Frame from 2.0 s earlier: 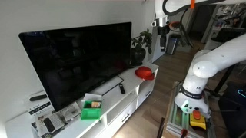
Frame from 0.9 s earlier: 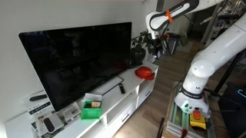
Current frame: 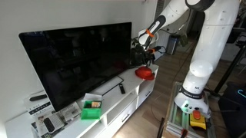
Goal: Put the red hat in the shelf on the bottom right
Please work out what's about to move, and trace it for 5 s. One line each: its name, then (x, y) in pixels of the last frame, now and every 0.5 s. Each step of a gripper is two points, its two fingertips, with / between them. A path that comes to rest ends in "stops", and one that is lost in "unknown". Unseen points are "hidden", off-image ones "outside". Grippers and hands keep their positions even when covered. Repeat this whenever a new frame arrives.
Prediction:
red hat: (145, 73) (145, 73) (145, 73) (145, 73) (145, 73) (145, 73) (145, 73) (145, 73) (145, 73) (145, 73) (151, 73)
gripper: (153, 64)/(147, 67) (149, 62)/(143, 65) (148, 61)/(142, 64) (148, 64)/(142, 66) (148, 65)/(142, 67) (148, 65)/(142, 67) (147, 69)/(141, 72) (146, 69)/(142, 73) (146, 70)/(143, 74) (146, 71)/(145, 73) (150, 71)/(150, 72)

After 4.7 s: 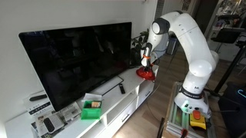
red hat: (146, 74) (153, 73) (160, 74) (163, 78) (163, 81) (162, 82) (161, 84) (158, 84) (154, 84) (151, 83) (150, 83)
gripper: (147, 71)/(146, 72) (153, 71)/(153, 71) (161, 71)/(161, 71) (164, 75)/(164, 75) (163, 79)/(163, 79) (163, 79)/(163, 79) (161, 81)/(161, 81) (159, 81)/(159, 81) (154, 82)/(154, 82) (152, 80)/(151, 80) (151, 80)/(151, 80)

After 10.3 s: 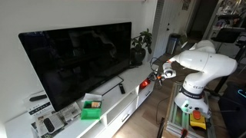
gripper: (147, 79)/(147, 79) (147, 80)/(147, 80) (147, 81)/(147, 80) (147, 81)/(147, 80) (148, 83)/(147, 80) (149, 85)/(147, 80) (150, 85)/(147, 80) (151, 83)/(148, 78) stops

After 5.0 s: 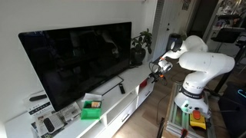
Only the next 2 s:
gripper: (152, 83)/(149, 79) (156, 82)/(152, 79) (160, 80)/(155, 77) (163, 75)/(158, 74) (165, 71)/(159, 71)

